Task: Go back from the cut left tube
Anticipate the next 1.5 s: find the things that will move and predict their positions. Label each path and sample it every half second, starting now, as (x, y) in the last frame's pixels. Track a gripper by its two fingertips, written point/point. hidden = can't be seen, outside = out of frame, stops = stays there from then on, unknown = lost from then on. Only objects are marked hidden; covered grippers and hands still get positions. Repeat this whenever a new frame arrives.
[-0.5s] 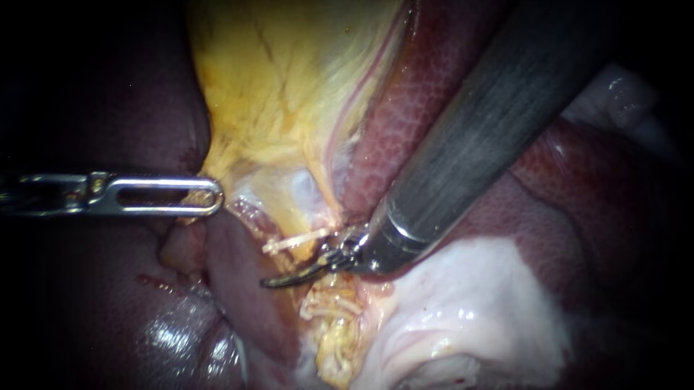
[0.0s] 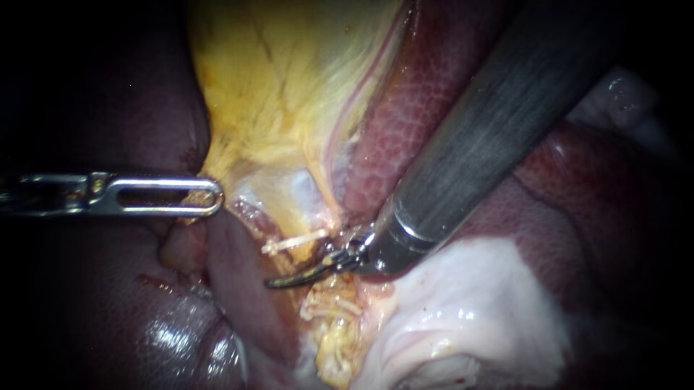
right gripper: (266, 286)/(265, 283) (285, 307)/(279, 285) (313, 325)/(295, 291) (411, 261)/(389, 214)

